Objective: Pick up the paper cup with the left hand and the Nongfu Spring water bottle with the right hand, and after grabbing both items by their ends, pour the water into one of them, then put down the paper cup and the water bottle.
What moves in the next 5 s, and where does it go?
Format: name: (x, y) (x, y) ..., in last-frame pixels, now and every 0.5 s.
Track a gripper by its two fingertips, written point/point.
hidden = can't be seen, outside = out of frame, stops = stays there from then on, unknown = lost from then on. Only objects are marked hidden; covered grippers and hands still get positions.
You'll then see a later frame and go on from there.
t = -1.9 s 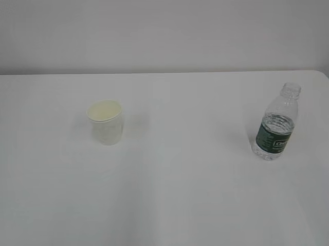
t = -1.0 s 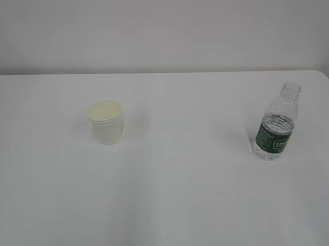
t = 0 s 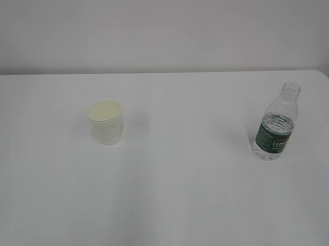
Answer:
robot's left gripper: outside outside outside outside outside outside outside (16, 85)/(40, 88) (37, 103)/(60, 109) (56, 148)/(76, 156) (66, 152)/(84, 163)
robot's right gripper: outside outside outside outside outside outside outside outside (322, 122)/outside (296, 157)/(327, 152) (283, 156)/(313, 151)

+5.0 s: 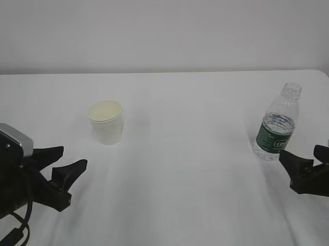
clear water bottle with green label: (277, 124) (277, 124) (277, 124) (277, 124) (277, 124) (280, 123) (280, 123) (280, 126) (293, 125) (309, 132) (315, 138)
robot's left gripper: (66, 152)/(84, 163) (69, 149)/(87, 160) (69, 150)/(87, 161) (69, 150)/(87, 161) (70, 154)/(88, 165) (70, 154)/(88, 165) (70, 154)/(88, 165) (70, 154)/(88, 165) (70, 154)/(88, 165) (74, 156)/(91, 168) (78, 158)/(94, 170)
robot's right gripper: (283, 156)/(313, 151) (266, 153)/(296, 147) (263, 133)/(293, 127) (258, 134)/(286, 129) (254, 130)/(281, 126) (258, 130)/(277, 126) (259, 130)/(276, 127) (258, 134)/(275, 130) (267, 133)/(286, 129) (283, 135)/(305, 130) (290, 144)/(311, 138)

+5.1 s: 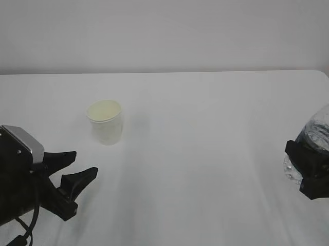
white paper cup: (106, 122) (106, 122) (106, 122) (106, 122) (106, 122) (109, 121) (110, 120) (110, 120) (113, 119) (118, 116) (123, 114)
clear water bottle with green label: (316, 139) (315, 140) (316, 139) (317, 139) (318, 138) (320, 137) (322, 137) stops
robot's left gripper: (78, 158)/(95, 170) (71, 153)/(92, 166) (80, 140)/(105, 148) (88, 139)/(112, 145) (93, 131)/(117, 137) (100, 128)/(123, 133) (102, 124)/(126, 128) (107, 119)/(131, 122) (109, 118)/(131, 121) (117, 120)/(134, 122) (122, 114)/(139, 118)
robot's right gripper: (289, 145)/(310, 138) (288, 145)/(309, 139) (289, 144)/(311, 139) (292, 143)/(314, 138) (292, 143)/(314, 138) (293, 143)/(315, 138) (297, 141)/(319, 137) stops

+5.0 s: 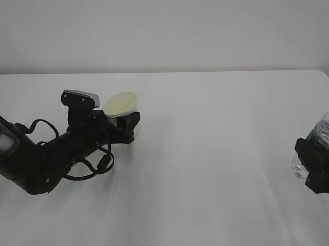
white paper cup: (123, 114) (140, 100) (166, 128) (196, 157) (205, 166) stops
clear water bottle with green label: (324, 138) (327, 140) (326, 140) (324, 142) (319, 147) (322, 150) (323, 137) (316, 112) (317, 105) (323, 108) (325, 110)
robot's left gripper: (123, 113)/(140, 116) (142, 96)/(157, 103) (170, 121)/(181, 133) (205, 150)/(216, 170) (211, 159)/(221, 180) stops
robot's right gripper: (298, 143)/(321, 139) (302, 145)/(325, 142) (301, 145)/(324, 142) (298, 146)/(321, 142) (291, 153)/(312, 149) (297, 154)/(319, 151) (297, 141)/(319, 138) (291, 117)/(313, 114) (294, 110)/(317, 106) (300, 115)/(324, 107) (301, 119)/(324, 110)

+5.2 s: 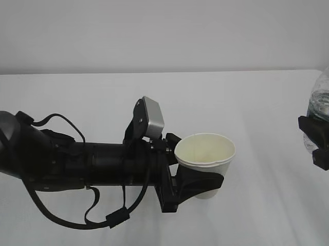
white paper cup: (205, 165) (231, 162) (234, 167) (241, 174) (244, 179) (244, 182) (246, 181) (252, 170) (257, 175) (262, 181) (262, 182)
clear water bottle with green label: (324, 111) (324, 111) (324, 112) (324, 116) (324, 120) (325, 123) (326, 124) (325, 123) (325, 122) (324, 121) (324, 117)
robot's left gripper: (210, 158)/(221, 179) (235, 154)/(247, 178) (240, 161)/(252, 185) (247, 168)/(259, 194) (249, 171)/(261, 198) (247, 175)/(259, 202) (249, 175)/(261, 203) (256, 163)/(269, 190) (266, 173)/(280, 202) (265, 175)/(281, 202) (266, 177)/(280, 204)
robot's right gripper: (301, 121)/(323, 109) (301, 124)/(323, 109) (302, 125)/(323, 107) (303, 127)/(321, 106) (305, 129)/(319, 105) (307, 130)/(318, 104) (309, 130)/(316, 104) (308, 126)/(315, 100) (308, 123)/(314, 97) stops

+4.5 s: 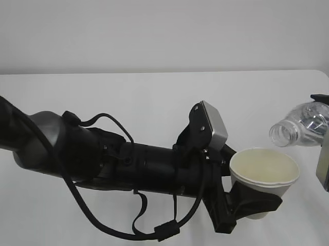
clear water bottle with green label: (324, 121) (324, 117) (324, 113) (324, 111) (324, 110) (324, 110) stops
robot's right gripper: (308, 123)/(314, 97) (309, 122)/(314, 97) (309, 117)/(313, 91) (310, 109)/(316, 83) (311, 109)/(316, 83) (310, 105)/(316, 79) stops

